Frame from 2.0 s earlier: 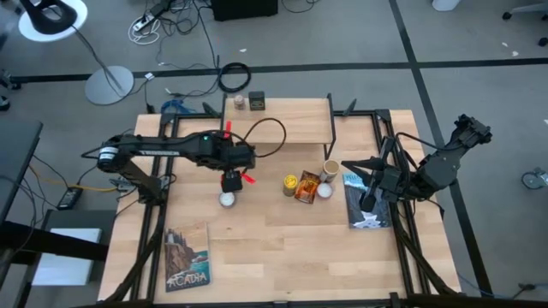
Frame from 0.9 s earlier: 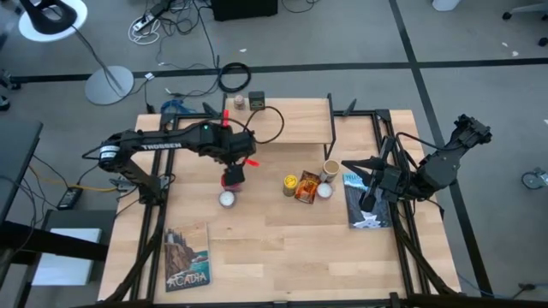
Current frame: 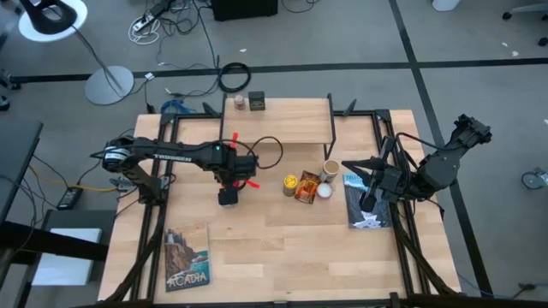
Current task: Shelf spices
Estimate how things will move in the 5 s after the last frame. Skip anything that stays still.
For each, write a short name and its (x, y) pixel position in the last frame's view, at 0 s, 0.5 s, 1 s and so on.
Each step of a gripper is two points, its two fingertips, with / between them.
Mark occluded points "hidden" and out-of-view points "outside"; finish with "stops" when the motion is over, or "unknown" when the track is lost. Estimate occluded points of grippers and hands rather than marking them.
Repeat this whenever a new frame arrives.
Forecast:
red-lidded spice container: (231, 182) (232, 184) (232, 184) (232, 183) (233, 183) (234, 183) (243, 179) (260, 163) (265, 135) (270, 125) (272, 119)
robot's left gripper: (231, 175)/(232, 190) (233, 177)/(234, 192) (232, 175)/(235, 194) (234, 169)/(237, 188) (235, 171)/(237, 189) (230, 176)/(231, 191) (237, 175)/(238, 186) (256, 153)/(256, 166) (263, 125)/(264, 137) (265, 115)/(265, 127) (267, 112)/(268, 123)

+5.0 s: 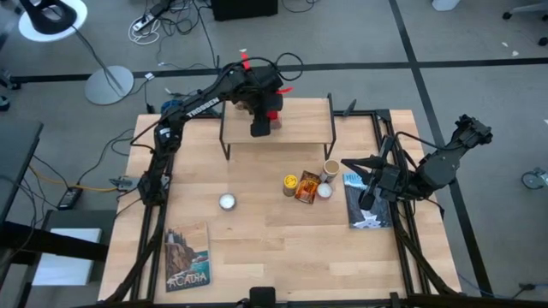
robot's left gripper: (267, 112)/(268, 123) (268, 111)/(268, 125) (269, 103)/(271, 118) (266, 108)/(267, 118) (261, 118)/(261, 118) (263, 125)/(263, 125) (270, 123)/(270, 123) (274, 123)/(274, 123) (275, 122)/(275, 122) (278, 118)/(278, 118) (280, 123)/(280, 123)

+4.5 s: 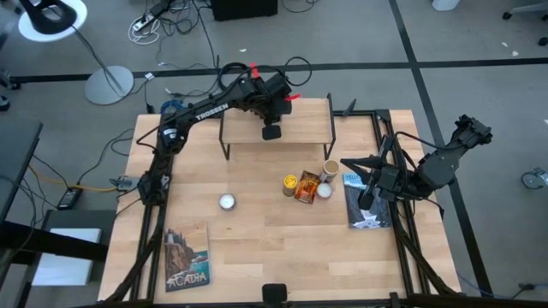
red-lidded spice container: (273, 113) (273, 113) (273, 112) (275, 111) (278, 109) (279, 108) (279, 108) (279, 107) (279, 106) (278, 104) (277, 101)
robot's left gripper: (278, 118)/(278, 118) (280, 123)/(280, 123) (265, 122)/(265, 122) (262, 114)/(262, 114) (269, 113)/(269, 113) (265, 118)/(265, 118) (279, 119)/(279, 119) (284, 113)/(284, 113) (282, 116)/(282, 116) (281, 112)/(281, 112) (281, 107)/(281, 107)

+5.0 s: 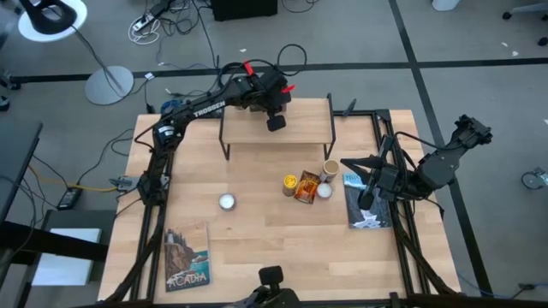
robot's left gripper: (281, 107)/(281, 107) (282, 110)/(282, 110) (283, 111)/(283, 111) (248, 97)/(248, 97) (236, 120)/(236, 120) (244, 143)/(244, 143) (242, 154)/(242, 154) (234, 157)/(234, 157) (230, 156)/(230, 156) stops
robot's right gripper: (341, 160)/(341, 160) (341, 160)/(341, 160) (341, 161)/(341, 160) (340, 162)/(341, 161) (330, 161)/(333, 153) (314, 158)/(321, 141) (300, 171)/(303, 156) (298, 186)/(300, 171) (289, 172)/(292, 157) (294, 179)/(297, 166) (296, 183)/(301, 164)

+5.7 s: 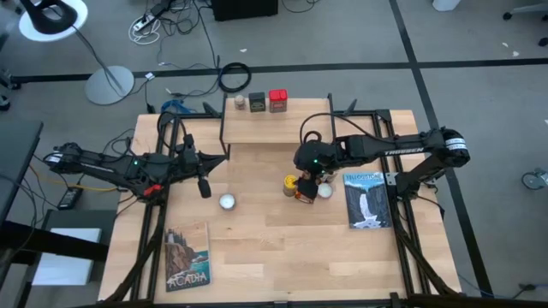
robot's right gripper: (293, 183)/(299, 166) (293, 186)/(298, 169) (290, 185)/(297, 169) (290, 186)/(297, 170) (277, 176)/(281, 158) (261, 156)/(265, 135) (271, 166)/(273, 145) (287, 183)/(288, 165) (291, 187)/(291, 169) (291, 189)/(292, 172) (291, 192)/(292, 175)

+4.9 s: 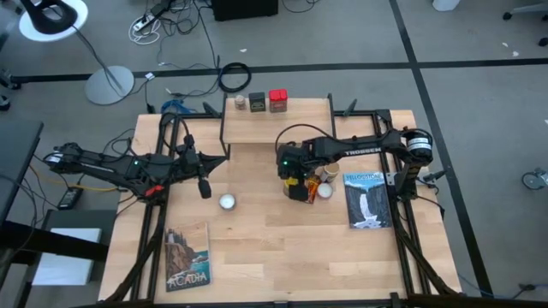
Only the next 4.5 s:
yellow-lidded spice jar: (290, 186) (290, 186) (289, 188) (287, 189) (282, 179) (280, 147) (295, 115) (296, 97) stops
robot's right gripper: (290, 191)/(292, 174) (289, 194)/(290, 178) (290, 200)/(290, 184) (290, 198)/(290, 188) (282, 188)/(281, 177) (283, 153)/(284, 141) (296, 121)/(298, 110) (297, 102)/(300, 92) stops

